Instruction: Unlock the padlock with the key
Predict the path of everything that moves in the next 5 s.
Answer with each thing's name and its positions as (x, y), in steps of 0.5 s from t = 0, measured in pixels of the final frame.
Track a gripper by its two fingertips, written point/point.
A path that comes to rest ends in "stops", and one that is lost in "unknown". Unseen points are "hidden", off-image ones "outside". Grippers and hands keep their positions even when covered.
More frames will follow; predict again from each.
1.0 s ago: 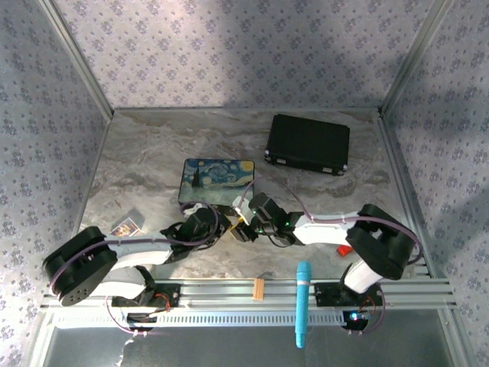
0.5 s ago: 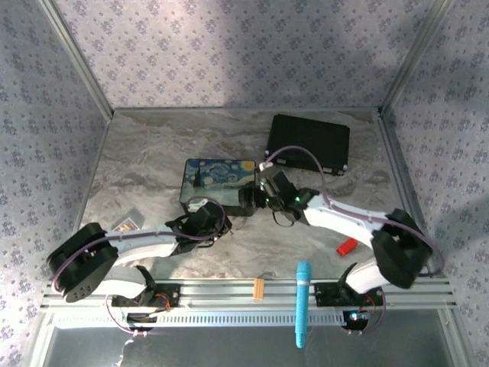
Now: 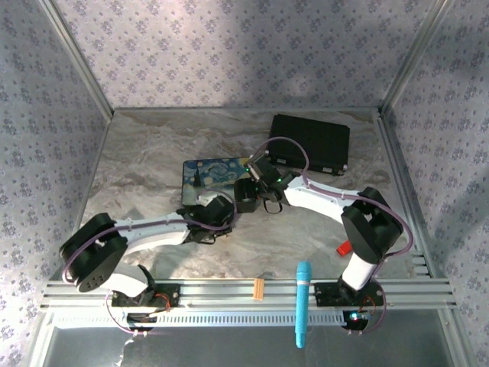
robot's left gripper: (222, 227)/(224, 226) (215, 227)/(221, 226) (216, 226)/(221, 226) (214, 227)/(220, 228) (209, 227)/(215, 229) (206, 229)/(221, 234) (199, 220)/(228, 220) (183, 219)/(208, 209) (175, 221)/(197, 208) (171, 219)/(193, 206) (174, 195)/(203, 195)
robot's right gripper: (241, 189)/(261, 188) (240, 188)/(259, 187) (241, 187)/(260, 186) (241, 186)/(260, 186) (239, 188)/(258, 187) (240, 187)/(259, 186) (246, 174)/(271, 170) (229, 220)/(248, 211) (214, 230)/(227, 223) (215, 228)/(223, 225) (225, 228)/(227, 227)

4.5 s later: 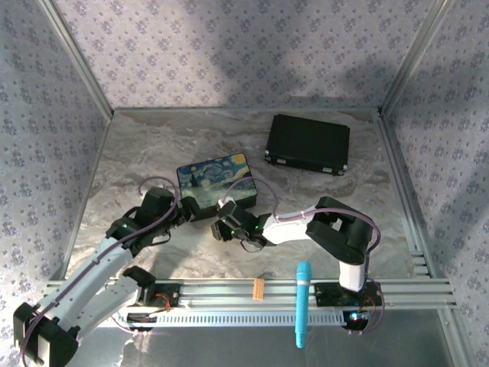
Starry Night painted box: (216, 185) (218, 183) (219, 182) (220, 180) (219, 177) (219, 174) (216, 174) (209, 174) (203, 170) stops
small brass padlock: hidden hidden hidden (230, 221) (236, 219) (241, 217) (245, 212) (246, 215) (261, 217) (269, 218) (274, 218)
small metal key: hidden hidden hidden (224, 229) hidden hidden hidden (239, 220) (255, 224) (263, 226) (269, 227)
robot's left gripper: (171, 219)/(193, 206) (175, 194)/(204, 195) (198, 198)/(217, 212) (206, 200)/(215, 208) (209, 198)/(217, 206) (209, 198)/(216, 205) (208, 198)/(215, 206) (191, 194)/(204, 205) (172, 186)/(191, 196) (167, 179)/(192, 189) (156, 176)/(186, 178)
robot's right gripper: (215, 228)/(223, 225) (225, 228)/(227, 227) (228, 226)/(229, 226) (230, 220)/(231, 220) (229, 212)/(230, 212) (232, 207)/(232, 208) (238, 197)/(238, 198) (244, 213)/(244, 214) (261, 218)/(262, 218) (274, 222)/(283, 223) (275, 214)/(293, 212)

